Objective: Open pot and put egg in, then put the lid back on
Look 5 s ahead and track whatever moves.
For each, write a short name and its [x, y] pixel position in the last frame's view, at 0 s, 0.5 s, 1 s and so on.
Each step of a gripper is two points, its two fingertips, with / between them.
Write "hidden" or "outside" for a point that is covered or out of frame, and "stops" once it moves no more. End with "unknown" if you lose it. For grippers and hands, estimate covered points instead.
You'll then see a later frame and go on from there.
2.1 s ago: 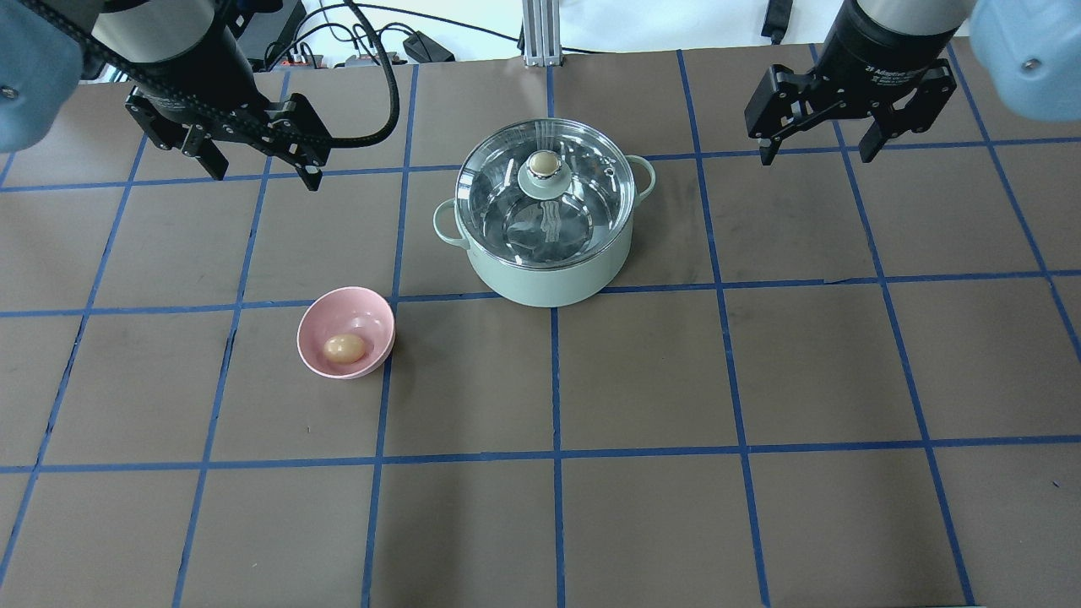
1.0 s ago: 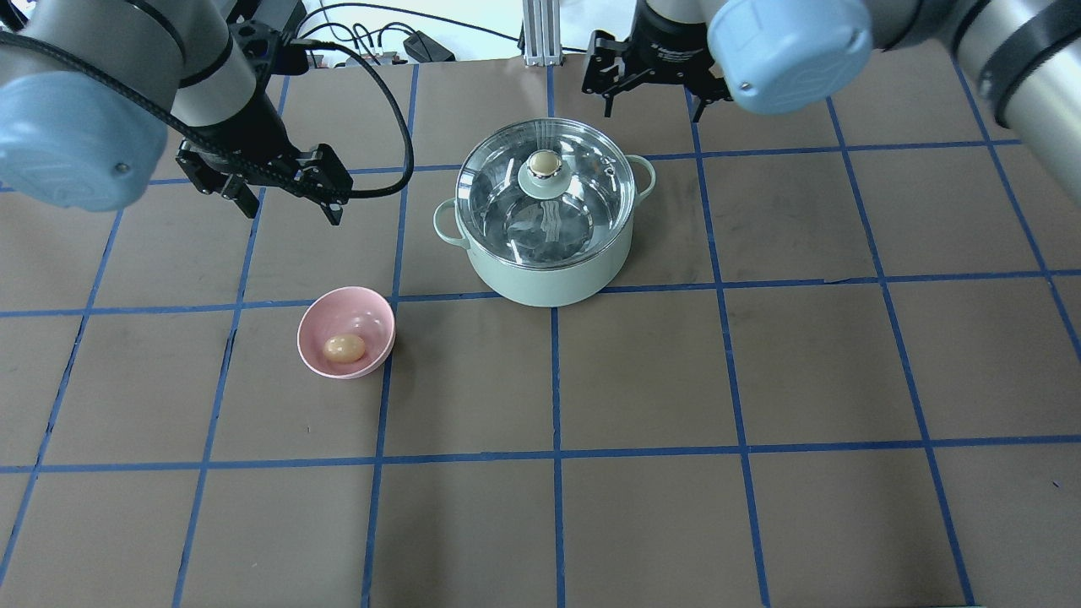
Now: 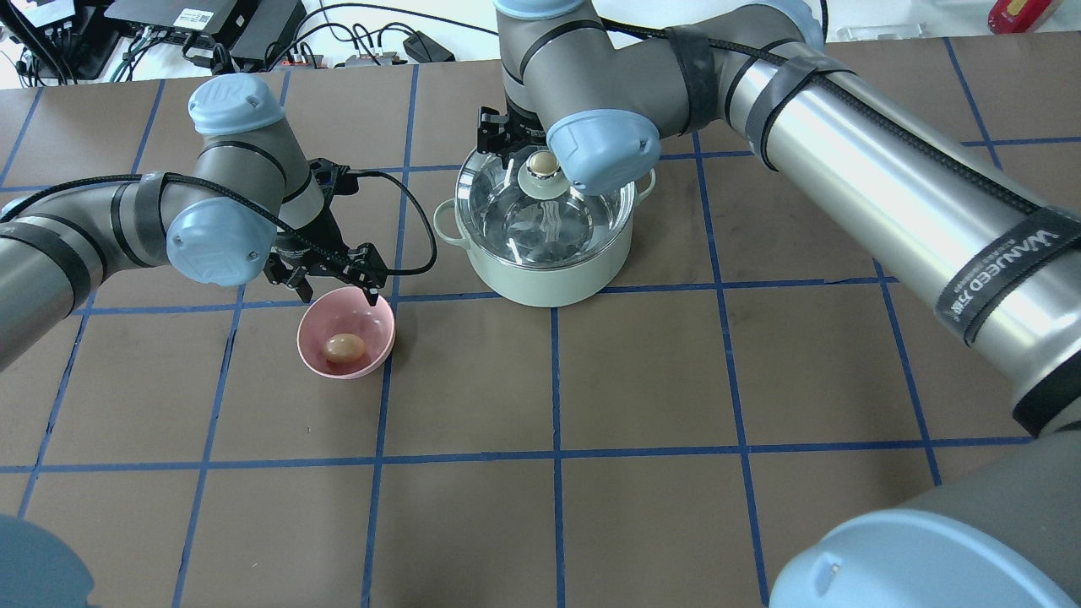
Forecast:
glass pot lid: [546, 193] [546, 193] [546, 193] [546, 193] [546, 193] [611, 172] [695, 147] [779, 137] [831, 139] [853, 141] [862, 144]
brown egg: [345, 348] [345, 348] [345, 348] [345, 348] [346, 348] [344, 311] [341, 263] [387, 213] [480, 190] [532, 201] [541, 211]
robot's left gripper: [313, 297]/[374, 300] [309, 331]/[369, 332] [313, 345]/[373, 344] [317, 352]/[377, 350] [328, 355]/[369, 354] [327, 352]/[368, 352] [311, 289]/[354, 286] [368, 211]/[414, 209] [481, 185]/[525, 185] [520, 203]/[559, 204] [524, 214]/[563, 215]
robot's right gripper: [514, 165]/[581, 167] [512, 173]/[578, 173] [520, 173]/[580, 172] [525, 174]/[575, 173] [531, 176]/[567, 176] [545, 156]/[582, 155] [640, 114]/[682, 111] [784, 108]/[830, 105] [826, 111]/[871, 105] [843, 111]/[888, 103] [849, 117]/[894, 109]

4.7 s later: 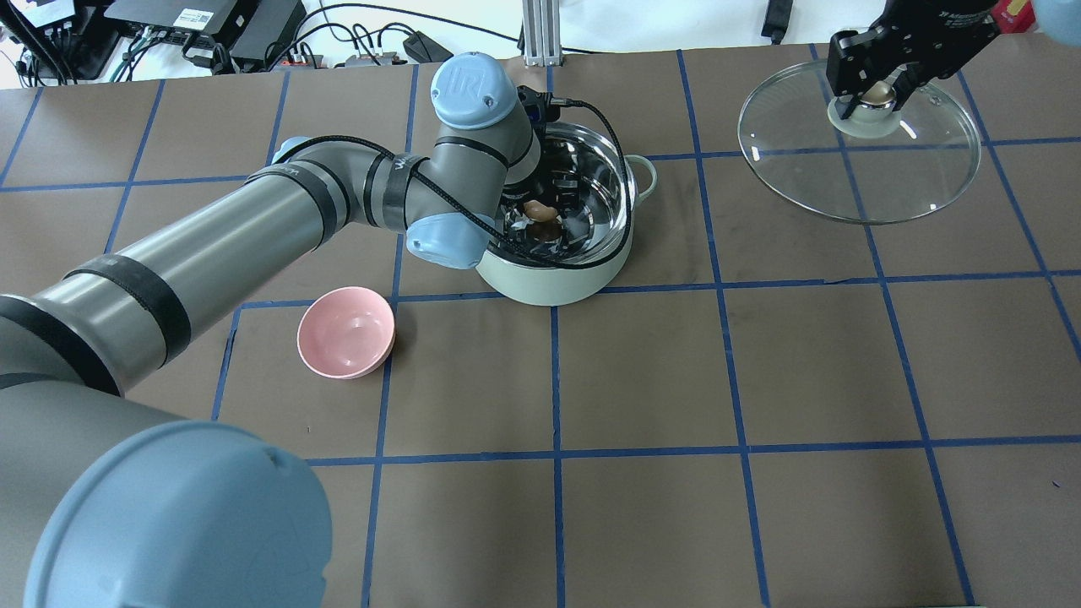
glass pot lid: [860, 142] [863, 145] [863, 145] [835, 147] [745, 154] [664, 164] [600, 177] [553, 187] [542, 192] stops
robot's left gripper: [523, 210]/[562, 211] [524, 214]/[562, 216] [521, 195]/[572, 196] [509, 171]/[568, 171] [442, 196]/[524, 197] [368, 209]/[459, 206] [254, 201]/[350, 191] [197, 191]/[294, 180] [174, 191]/[268, 186] stops
robot's right gripper: [847, 113]/[892, 106] [850, 118]/[894, 110] [850, 117]/[895, 110] [839, 117]/[884, 111] [714, 126]/[758, 123] [637, 138]/[680, 136] [578, 154]/[619, 152] [534, 165]/[572, 164] [526, 174]/[563, 172] stops

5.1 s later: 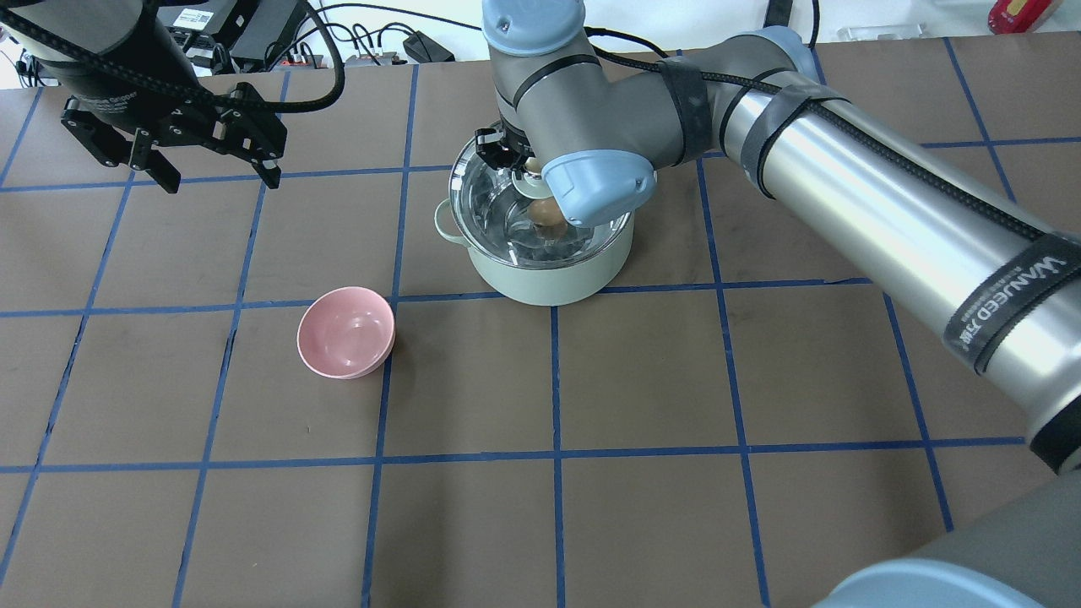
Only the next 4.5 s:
robot's right gripper: [526, 176]/[562, 173] [531, 172]/[566, 169] [531, 175]/[567, 172] [531, 178]/[566, 175] [530, 178]/[565, 175] [526, 161]/[592, 157] [578, 146]/[655, 144] [673, 153]/[762, 150] [758, 149]/[853, 144] [791, 152]/[886, 146]

